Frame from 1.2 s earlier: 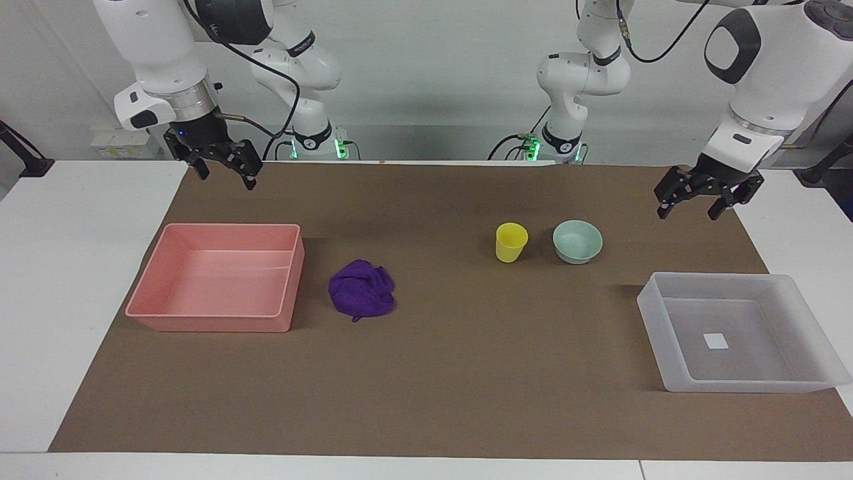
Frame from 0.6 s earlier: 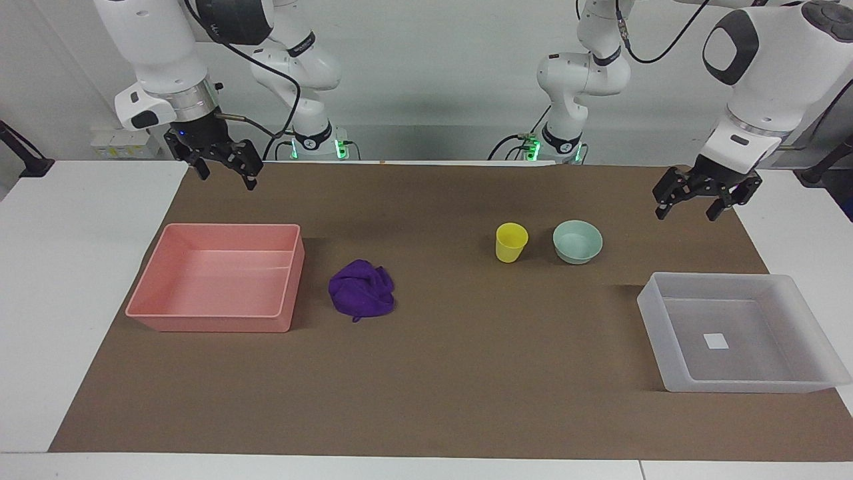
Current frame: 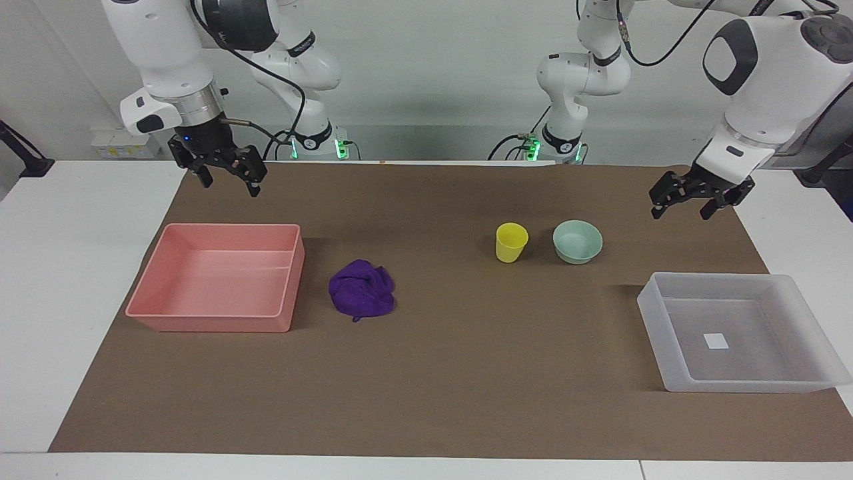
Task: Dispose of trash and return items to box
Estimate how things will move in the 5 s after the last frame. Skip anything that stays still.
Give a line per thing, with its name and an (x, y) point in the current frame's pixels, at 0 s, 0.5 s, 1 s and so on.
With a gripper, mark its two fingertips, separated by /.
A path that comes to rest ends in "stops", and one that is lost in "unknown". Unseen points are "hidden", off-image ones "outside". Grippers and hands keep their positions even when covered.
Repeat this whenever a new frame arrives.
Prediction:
purple cloth: (361, 289) (361, 289) (361, 289) (361, 289) (362, 290) (339, 273) (268, 239) (239, 238) (233, 254) (245, 273) (245, 273)
pale green bowl: (577, 241) (577, 241) (577, 241) (577, 241) (586, 240) (642, 254) (735, 316) (718, 321) (707, 324) stops
robot's left gripper: (646, 215)/(689, 216) (603, 216)/(641, 219) (577, 232)/(611, 234) (589, 243)/(598, 243) (622, 240)/(622, 240) (746, 264)/(747, 263) (746, 311)/(747, 311) (725, 318)/(728, 317) (723, 307)/(755, 299) (618, 248)/(658, 247) (533, 216)/(565, 221)
robot's right gripper: (213, 188)/(256, 197) (269, 245)/(311, 249) (317, 278)/(354, 279) (340, 289)/(368, 289) (356, 285)/(358, 285) (310, 241)/(313, 242) (250, 228)/(253, 229) (223, 228)/(225, 229) (209, 222)/(224, 231) (178, 194)/(211, 209) (160, 170)/(197, 186)

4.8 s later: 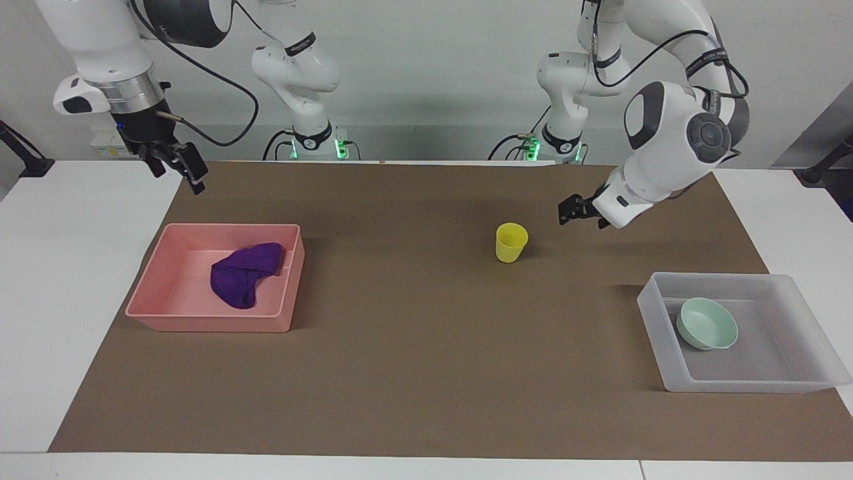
yellow cup: (510, 243) (510, 243) (510, 243) (516, 246) (628, 252) (679, 288) (707, 308) (708, 309) (704, 315) stops
robot's left gripper: (559, 222)/(595, 226) (514, 225)/(541, 230) (518, 247)/(521, 248) (559, 255)/(560, 255) (723, 263)/(724, 263) (705, 306)/(706, 305) (715, 305)/(715, 304) (707, 309)/(716, 305) (728, 283)/(761, 273) (679, 210)/(725, 205) (668, 187)/(711, 184)
robot's right gripper: (163, 175)/(199, 191) (179, 171)/(219, 186) (207, 174)/(249, 185) stops

